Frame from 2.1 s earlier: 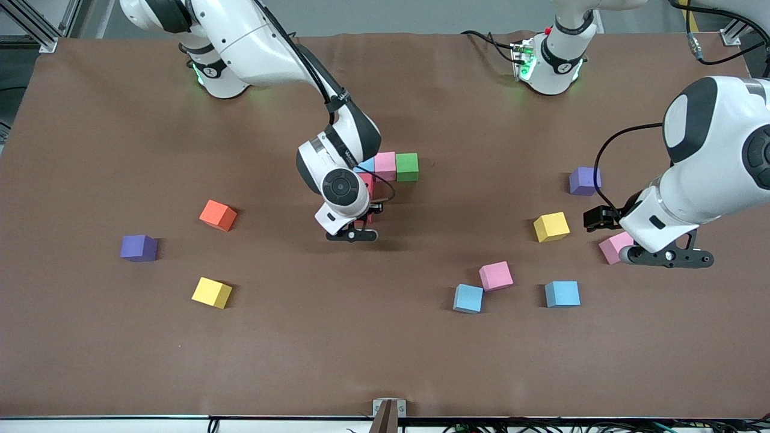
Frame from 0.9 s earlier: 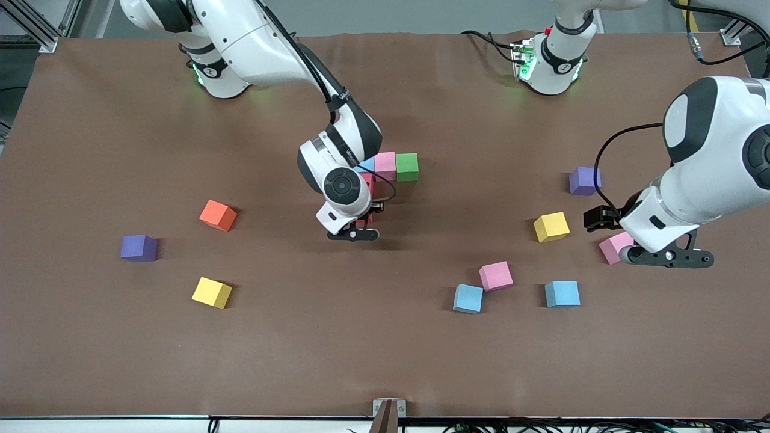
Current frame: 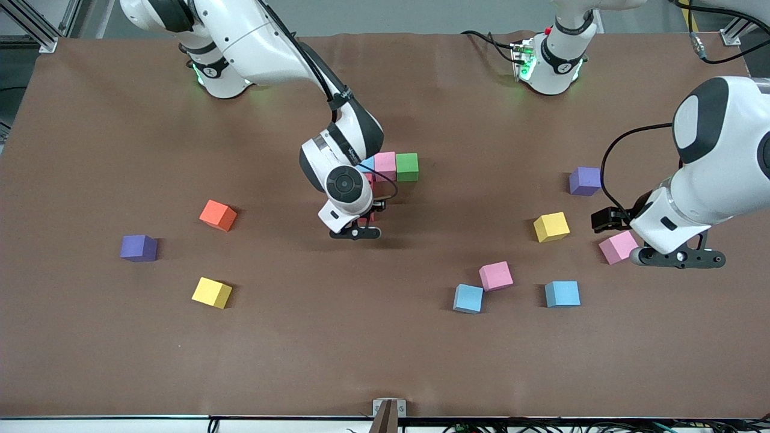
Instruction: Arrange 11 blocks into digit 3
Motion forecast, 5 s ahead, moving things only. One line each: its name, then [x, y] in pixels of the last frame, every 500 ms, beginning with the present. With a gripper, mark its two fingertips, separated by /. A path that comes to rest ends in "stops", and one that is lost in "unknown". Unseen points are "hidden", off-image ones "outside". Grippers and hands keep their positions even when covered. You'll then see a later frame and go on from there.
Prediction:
light blue block: [468, 298] [468, 298] [468, 298] [468, 298] [468, 298] [468, 298] [468, 298] hidden hidden hidden [433, 244]
robot's left gripper: [598, 229]/[643, 231] [598, 229]/[643, 231] [598, 229]/[643, 231] [598, 229]/[643, 231] [595, 235]/[640, 237] [531, 276]/[572, 282] [470, 309]/[506, 314] [449, 302]/[483, 308] [454, 303]/[477, 307] [448, 292]/[466, 288] [436, 253]/[446, 239]
robot's right gripper: [353, 209]/[371, 208] [353, 208]/[371, 208] [347, 207]/[377, 206] [345, 206]/[377, 206] [293, 227]/[328, 233] [218, 261]/[252, 273] [205, 271]/[237, 284] [194, 282]/[227, 289] stops

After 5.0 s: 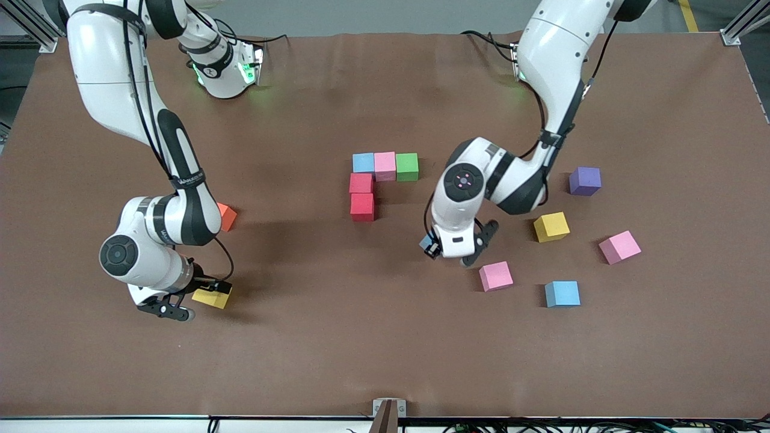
light blue block: [433, 244] [409, 226] [393, 215] [389, 212] [387, 210] stops
yellow block: [212, 292] [212, 292] [212, 292] [213, 294] [220, 295] [248, 291] [283, 274] [316, 260] [340, 250] stops
robot's left gripper: [435, 253]/[446, 239] [414, 232]/[414, 215] [400, 220]/[397, 204] [396, 217]/[393, 202] [392, 215]/[391, 199] [392, 214]/[390, 198] [391, 215]/[390, 199] [390, 216]/[389, 201] [390, 221]/[388, 196] [393, 219]/[393, 191] [416, 218]/[421, 189]
robot's right gripper: [195, 282]/[226, 290] [198, 284]/[226, 291] [199, 286]/[225, 293] [201, 288]/[223, 294] [205, 290]/[223, 294] [236, 289]/[255, 290] [274, 268]/[293, 266] [305, 259]/[325, 256] [329, 244]/[349, 244] stops

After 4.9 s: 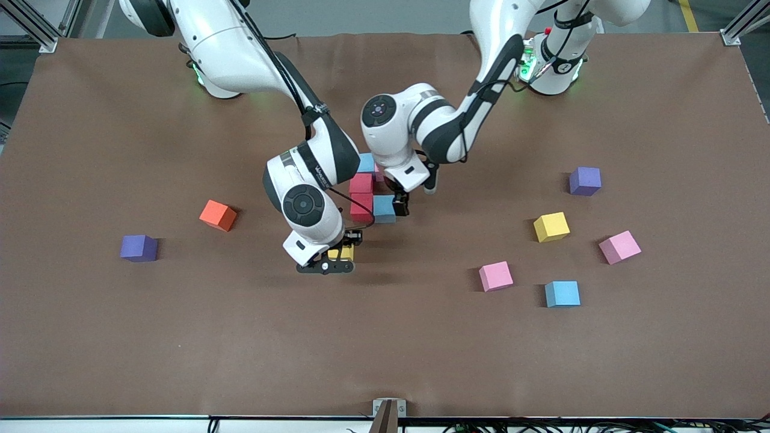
yellow block: [340, 250] [354, 246] [365, 238] [367, 237] [367, 237] stops
pink block: [496, 277] [496, 277] [496, 277] [496, 277] [496, 277] [492, 277] [469, 269] [437, 245] [418, 227] [413, 219] [411, 215]
robot's left gripper: [405, 213]/[409, 185] [457, 248]/[469, 218] [493, 275]/[518, 251] [494, 287]/[526, 276] [485, 285]/[517, 277] [480, 284]/[506, 277] [464, 275]/[479, 264] [437, 253]/[443, 236] [418, 232]/[416, 215] [418, 225]/[415, 208] [415, 221]/[412, 204]
robot's right gripper: [330, 244]/[349, 244] [342, 239]/[360, 239] [353, 234]/[371, 233] [356, 235]/[374, 233] [355, 234]/[373, 233] [353, 231]/[372, 229] stops

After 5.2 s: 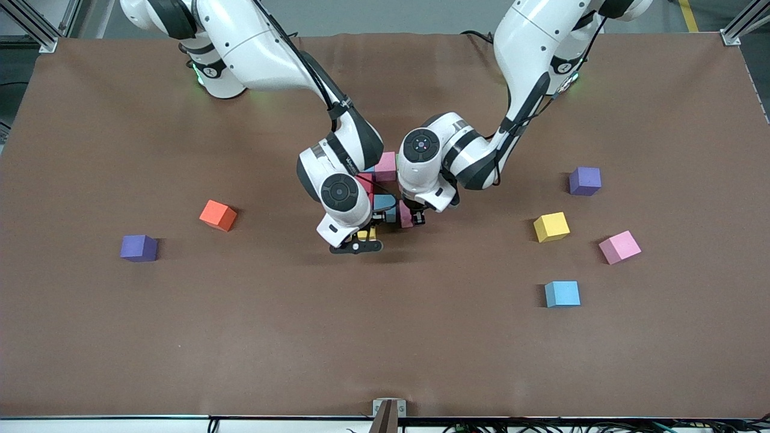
robot's left gripper: [415, 221]/[412, 204] [408, 216]/[406, 200] [410, 216]/[407, 200] [411, 219]/[409, 196] [409, 221]/[410, 192] [430, 231]/[440, 202] [468, 259]/[488, 230] [520, 249]/[555, 228] [576, 200]/[623, 187] [625, 158]/[676, 155] [610, 142]/[659, 141]
robot's right gripper: [354, 225]/[372, 224] [354, 224]/[372, 223] [354, 224]/[372, 223] [354, 224]/[372, 223] [354, 224]/[372, 223] [349, 222]/[376, 220] [348, 222]/[379, 219] [306, 229]/[341, 231] [214, 242]/[246, 253] [201, 226]/[229, 240] [185, 211]/[212, 226]

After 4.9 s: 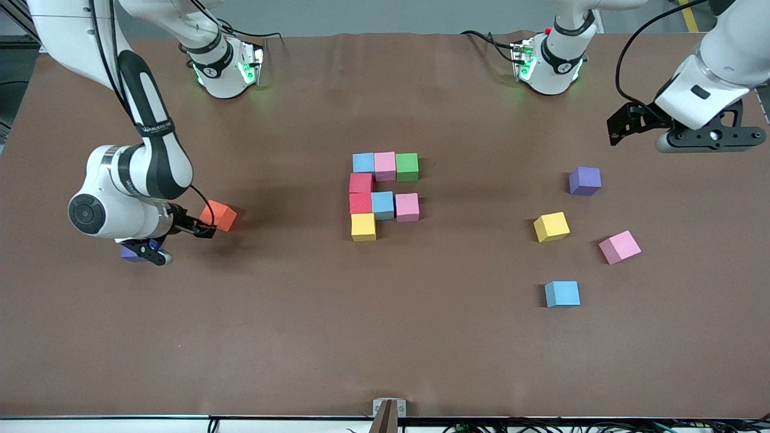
orange block: [218, 215] [218, 215] [218, 215] [218, 215] [218, 215] [219, 225] [245, 254] [297, 267] [323, 266] [345, 262] [357, 260]
robot's left gripper: [613, 143]/[662, 142] [611, 148]/[660, 147] [610, 157]/[658, 156] [592, 248]/[632, 245] [560, 302]/[596, 301] [561, 304]/[597, 305] [552, 300]/[587, 301] [550, 299]/[572, 298] [556, 305]/[578, 304] [559, 302]/[581, 297] [562, 300]/[584, 295]
robot's right gripper: [186, 213]/[213, 228] [193, 207]/[219, 222] [196, 207]/[222, 221] [198, 207]/[224, 221] [207, 207]/[225, 216] [209, 217]/[225, 224] [234, 249]/[254, 250] [283, 261]/[303, 258] [311, 257]/[331, 255] [334, 251]/[354, 250] [346, 250]/[365, 251]

